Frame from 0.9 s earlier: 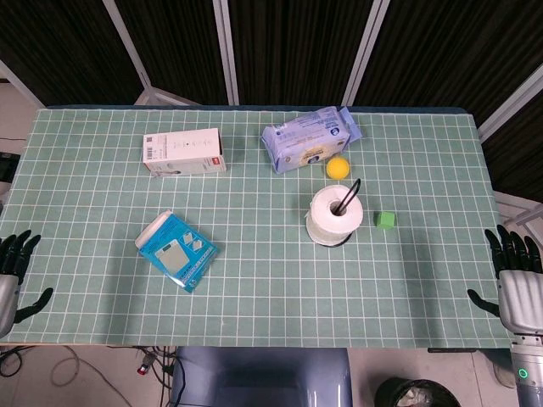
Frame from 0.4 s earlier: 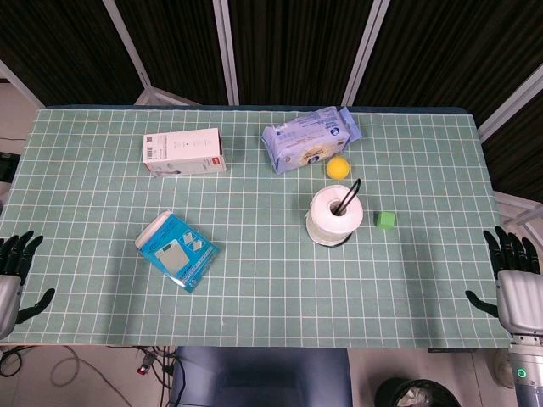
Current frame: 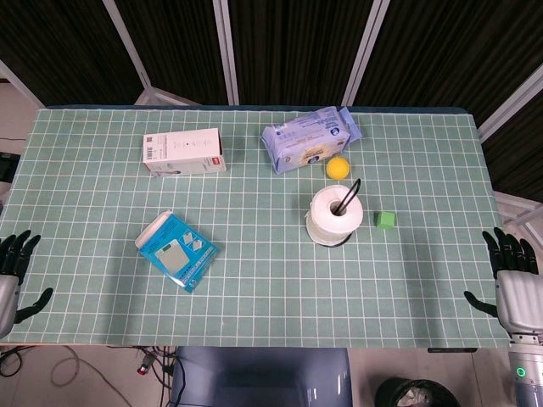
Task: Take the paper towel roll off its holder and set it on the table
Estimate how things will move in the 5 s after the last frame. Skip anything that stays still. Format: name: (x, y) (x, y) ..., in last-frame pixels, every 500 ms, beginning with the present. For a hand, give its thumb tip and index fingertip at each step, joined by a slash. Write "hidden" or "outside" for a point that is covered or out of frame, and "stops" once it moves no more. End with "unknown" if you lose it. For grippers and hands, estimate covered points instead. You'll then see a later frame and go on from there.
white paper towel roll: (334, 215) (334, 215) (334, 215) (334, 215) (334, 215) (334, 215) (330, 212) (327, 208) (328, 205) (344, 182) (393, 153)
black wire paper towel holder: (334, 216) (334, 216) (334, 216) (334, 216) (334, 216) (334, 216) (330, 213) (327, 208) stops
small green cube: (386, 220) (386, 220) (386, 220) (386, 220) (380, 219) (378, 215) stops
right robot hand: (466, 293)/(484, 232) (433, 285)/(463, 227) (396, 265)/(424, 216) (362, 254)/(391, 208) (339, 247)/(368, 202) (327, 240)/(359, 202) (318, 234)/(352, 198) (315, 229)/(349, 193) (318, 224)/(352, 192) (333, 206)/(372, 171) (378, 183)/(428, 143)

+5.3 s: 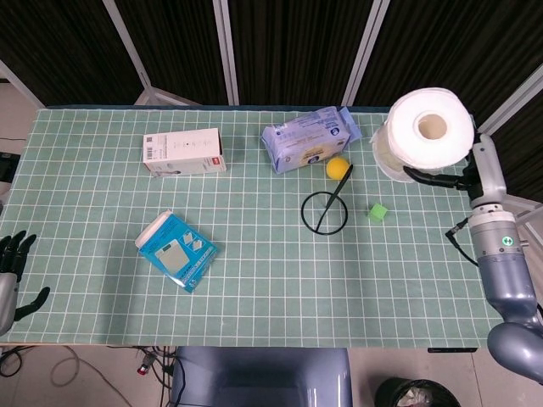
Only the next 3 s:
white paper towel roll: (423, 135) (435, 198) (400, 249) (341, 263) (329, 268) (333, 269) (333, 270)
right robot hand: (405, 169)/(462, 125) (420, 227)/(468, 185) (390, 275)/(427, 236) (335, 287)/(364, 249) (328, 293)/(349, 245) (384, 298)/(395, 236) (450, 305)/(456, 237)

